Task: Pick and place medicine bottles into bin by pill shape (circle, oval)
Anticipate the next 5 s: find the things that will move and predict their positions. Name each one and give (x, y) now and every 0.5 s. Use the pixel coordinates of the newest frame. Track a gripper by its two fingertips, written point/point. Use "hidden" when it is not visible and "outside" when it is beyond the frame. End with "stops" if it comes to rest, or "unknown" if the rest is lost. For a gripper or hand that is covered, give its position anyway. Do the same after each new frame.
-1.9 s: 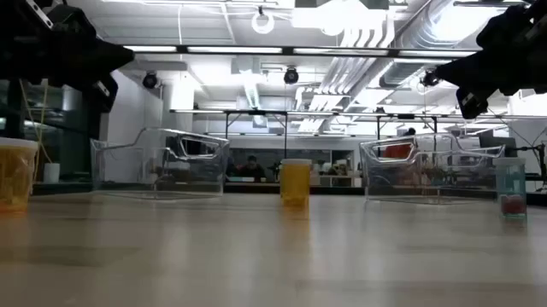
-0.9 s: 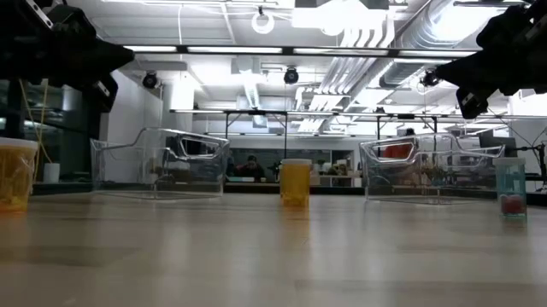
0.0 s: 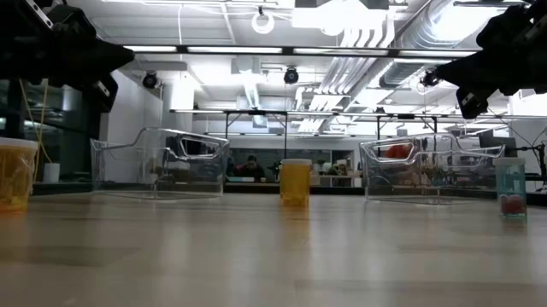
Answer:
robot's left gripper: (132, 57)/(132, 57) (132, 57)/(132, 57) (134, 37)/(134, 36) (134, 18)/(134, 18) outside outside outside outside (31, 68)/outside (32, 124)/outside (37, 136)/outside

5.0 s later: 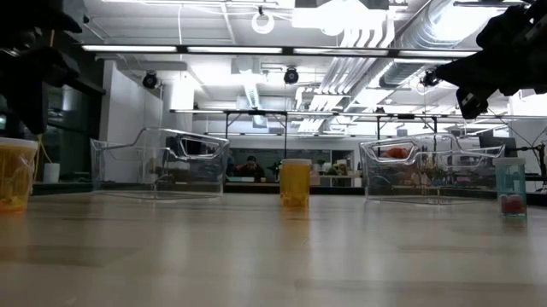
orange pill bottle with white cap: (12, 175) (9, 175) (35, 110) (62, 45) (108, 52) (136, 110) (164, 167) (162, 171) (158, 178) stops
robot's left gripper: (37, 136)/outside (30, 158)/outside (23, 158)/outside (67, 60)/(40, 44) (153, 58)/(150, 55) (154, 134)/(163, 135) (162, 158)/(169, 162) (160, 159)/(167, 165) (155, 151)/(164, 157) (190, 71)/(201, 54) outside

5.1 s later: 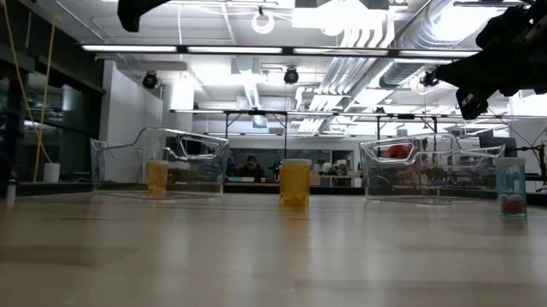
blue pill bottle with red pills: (511, 187) (511, 187) (511, 187) (511, 187) (511, 187) (511, 187) (511, 187) (511, 187) (511, 187) (510, 187) (479, 154)
robot's left gripper: outside (186, 10)/outside outside outside outside outside outside outside outside outside outside
robot's right gripper: (435, 75)/(435, 75) (428, 39)/(428, 39) outside outside (460, 63)/(467, 73) (500, 135)/(517, 137) (488, 157)/(506, 158) (491, 168)/(509, 167) (492, 168)/(510, 168) (494, 168)/(506, 168) (478, 134)/(483, 134)

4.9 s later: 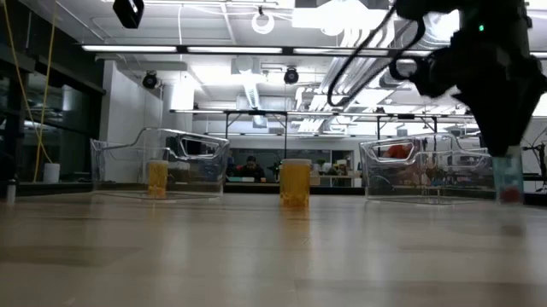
blue pill bottle with red pills: (509, 176) (363, 69) (294, 31) (268, 9) (254, 2) (257, 1) (257, 1) (257, 3) (257, 4) (253, 6) (250, 5)
robot's left gripper: outside outside (251, 23)/outside (269, 18)/outside (274, 12)/outside (266, 25)/outside (266, 25)/outside (266, 25)/outside (271, 16)/outside stops
robot's right gripper: (494, 154)/(501, 154) (364, 46)/(367, 52) (300, 4)/(302, 14) outside outside outside outside outside outside outside outside

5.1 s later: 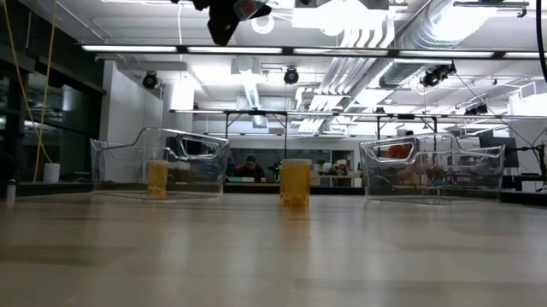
robot's left gripper: (271, 10)/outside (271, 5)/outside (264, 8)/outside outside outside outside outside outside outside outside outside
robot's right gripper: outside outside outside/(287, 7) outside/(279, 22) outside outside outside outside outside stops

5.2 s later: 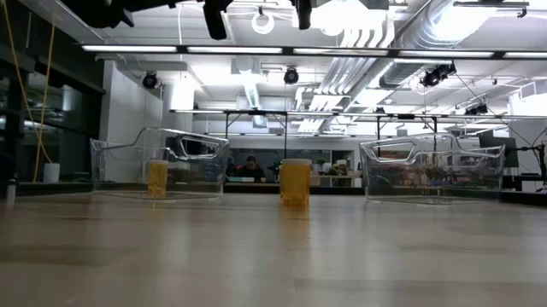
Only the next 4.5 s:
blue pill bottle with red pills: hidden hidden (288, 5) (286, 35) (287, 41) (290, 44) (289, 42) (259, 43) (186, 52) (165, 77)
robot's left gripper: outside outside (257, 12)/outside (271, 48)/(271, 22) (287, 45)/(285, 16) (286, 39)/(285, 20) (286, 37)/(285, 24) (269, 38)/(268, 27) (181, 44)/(181, 39) (163, 66)/(166, 63)
robot's right gripper: outside outside (289, 10)/(290, 21) (288, 43)/(288, 53) (291, 49)/(291, 58) (293, 51)/(293, 59) (293, 50)/(293, 59) (290, 25)/(292, 44) (299, 18)/(304, 36) outside/(328, 14)

